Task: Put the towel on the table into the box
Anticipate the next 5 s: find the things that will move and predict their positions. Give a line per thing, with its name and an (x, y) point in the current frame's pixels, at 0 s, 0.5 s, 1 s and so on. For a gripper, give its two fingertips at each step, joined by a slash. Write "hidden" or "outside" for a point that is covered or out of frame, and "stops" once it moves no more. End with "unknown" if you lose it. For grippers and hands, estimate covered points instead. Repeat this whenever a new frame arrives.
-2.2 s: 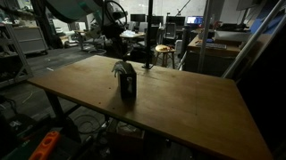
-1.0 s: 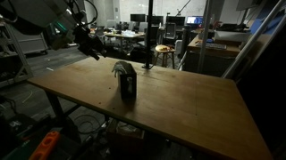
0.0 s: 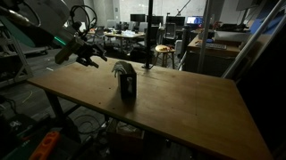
gripper: (106, 60)/(98, 67) (110, 61)/(103, 67) (114, 62)/(106, 69) (114, 65)/(110, 69) (113, 66)/(112, 67) (116, 63)/(109, 70) (118, 62)/(109, 71) (121, 65)/(114, 71) (120, 66)/(119, 67) (121, 68)/(120, 69) (122, 68)/(121, 69)

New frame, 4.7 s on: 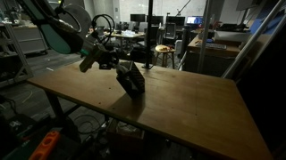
light grey towel: (127, 74) (128, 75) (129, 74) (129, 73) (129, 72) (129, 72) (130, 72) (130, 74) (130, 76) (131, 77) (131, 78)
gripper: (121, 68)/(120, 69) (123, 68)/(123, 68) (127, 66)/(126, 67) (129, 64)/(128, 64) (126, 61)/(125, 61) (126, 61)/(125, 61) (132, 60)/(131, 60) (133, 63)/(132, 63) (129, 74)/(129, 74) (130, 75)/(128, 74) (134, 75)/(130, 74)

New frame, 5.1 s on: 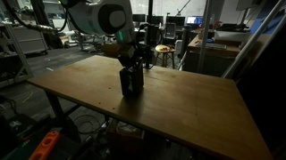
gripper: (135, 75)/(131, 74) (136, 69)/(132, 69) (135, 66)/(134, 66) (136, 66)/(134, 66) (136, 62)/(135, 62) (139, 61)/(132, 61) (136, 60)/(135, 60) (137, 58)/(136, 58) (137, 60)/(136, 60) (136, 65)/(135, 65) (136, 73)/(135, 73)

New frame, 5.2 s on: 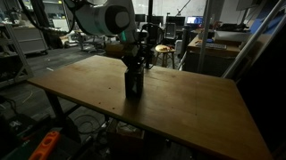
black open-top box: (134, 82) (134, 82) (136, 83) (136, 83) (132, 82) (136, 84) stops
gripper: (136, 75)/(135, 74) (136, 75)/(136, 75) (144, 78)/(144, 78) (132, 72)/(132, 72) (129, 72)/(127, 72) (139, 74)/(133, 72) (140, 67)/(135, 65) (137, 60)/(137, 60) (139, 64)/(138, 64) (145, 73)/(144, 73) (140, 82)/(139, 82)

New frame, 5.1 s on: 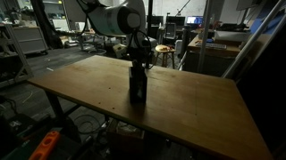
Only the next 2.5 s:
gripper: (139, 83)/(139, 83) (136, 84)/(136, 83) (137, 81)/(137, 80) (136, 66)/(135, 66) (134, 53)/(134, 53) (133, 50)/(130, 48)

